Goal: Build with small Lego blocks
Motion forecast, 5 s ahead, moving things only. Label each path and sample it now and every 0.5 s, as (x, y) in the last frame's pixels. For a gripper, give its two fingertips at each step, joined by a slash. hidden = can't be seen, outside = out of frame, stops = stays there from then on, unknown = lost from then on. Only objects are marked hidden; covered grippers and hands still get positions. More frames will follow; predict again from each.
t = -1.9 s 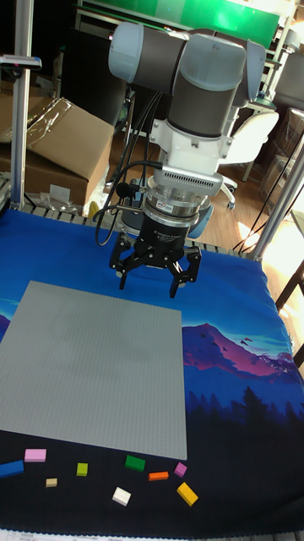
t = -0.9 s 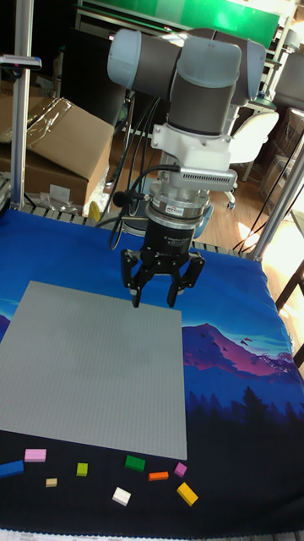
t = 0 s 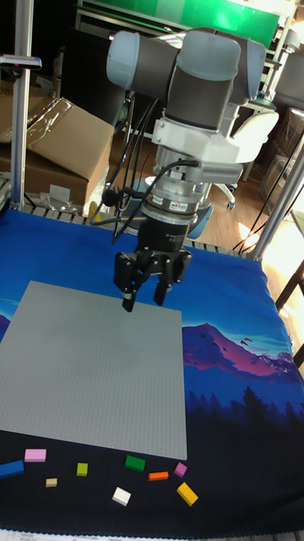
black two-finger gripper: (128, 311)/(159, 305) (112, 311)/(132, 299) (112, 311)/(130, 297) (117, 304)/(134, 290) (120, 302)/(140, 286) (123, 302)/(148, 283) (118, 305)/(145, 283) (84, 322)/(108, 296) (50, 340)/(70, 309) (34, 350)/(53, 318) (18, 363)/(38, 329)

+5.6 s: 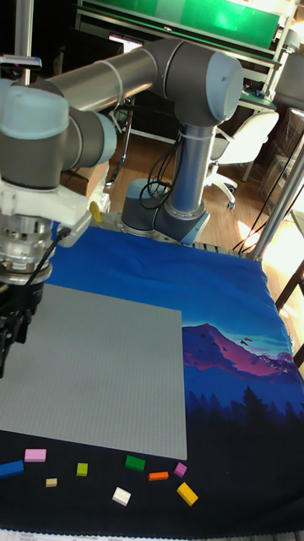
black two-finger gripper: (0, 377)/(19, 342) (0, 400)/(8, 364) (0, 415)/(4, 378) (0, 428)/(3, 391) (0, 435)/(3, 397) (0, 440)/(2, 402) (0, 447)/(1, 410) (0, 451)/(0, 415) outside outside outside

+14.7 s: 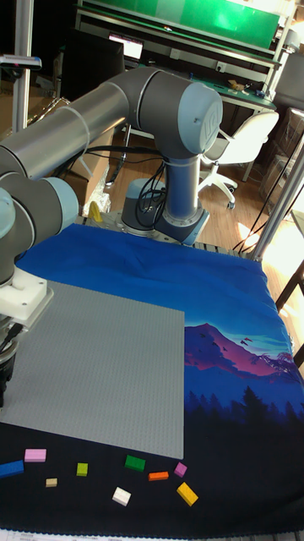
black two-finger gripper: (0, 414)/(0, 406) (0, 414)/(0, 406) (0, 411)/(0, 405) (0, 409)/(0, 403) (0, 408)/(0, 403) (0, 407)/(0, 402) (0, 407)/(0, 401) (0, 408)/(0, 402) (0, 408)/(0, 402) outside outside

